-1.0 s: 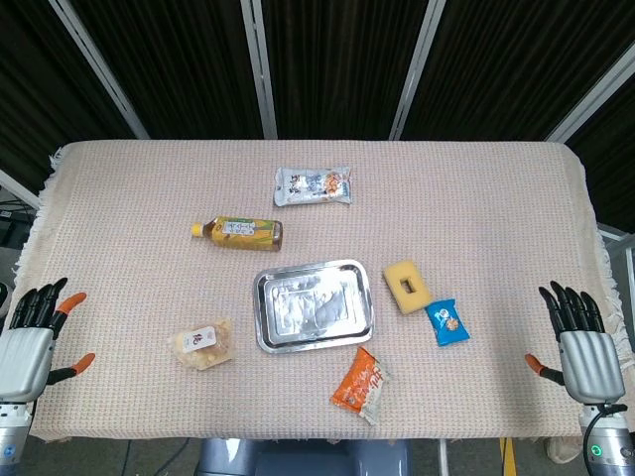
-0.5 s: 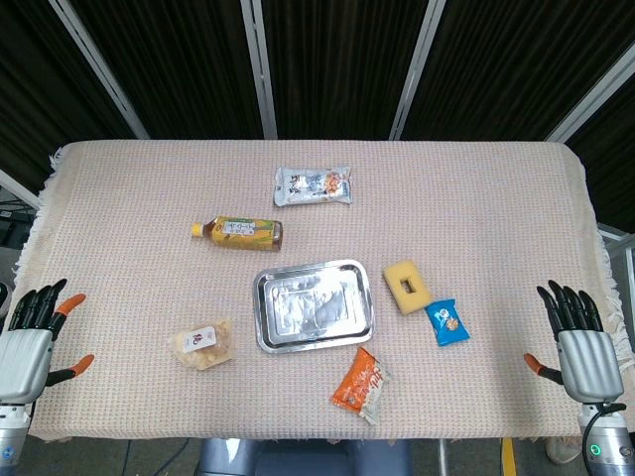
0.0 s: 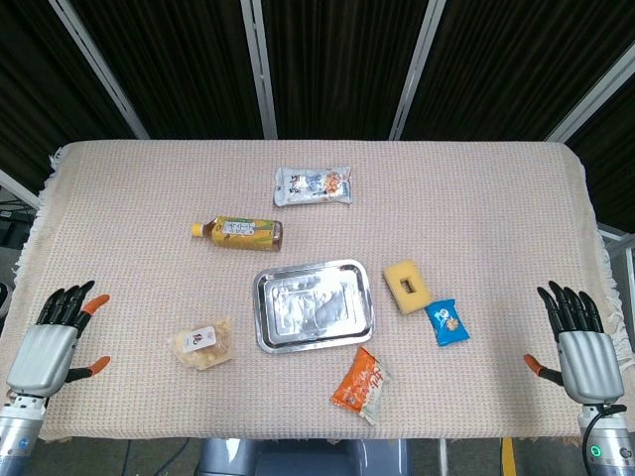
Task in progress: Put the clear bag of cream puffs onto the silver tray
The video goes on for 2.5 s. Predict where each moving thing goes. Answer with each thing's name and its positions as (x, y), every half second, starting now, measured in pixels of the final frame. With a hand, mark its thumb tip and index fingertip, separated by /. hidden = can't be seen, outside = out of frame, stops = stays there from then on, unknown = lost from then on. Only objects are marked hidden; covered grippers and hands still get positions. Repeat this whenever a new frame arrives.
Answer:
clear bag of cream puffs: (203, 344) (203, 344) (206, 343) (211, 340) (230, 319) (281, 313)
left robot hand: (109, 358)/(108, 297) (165, 370)/(188, 308) (195, 369)/(217, 316) (214, 358)/(228, 319) (231, 339)/(245, 300) (274, 334)/(295, 282)

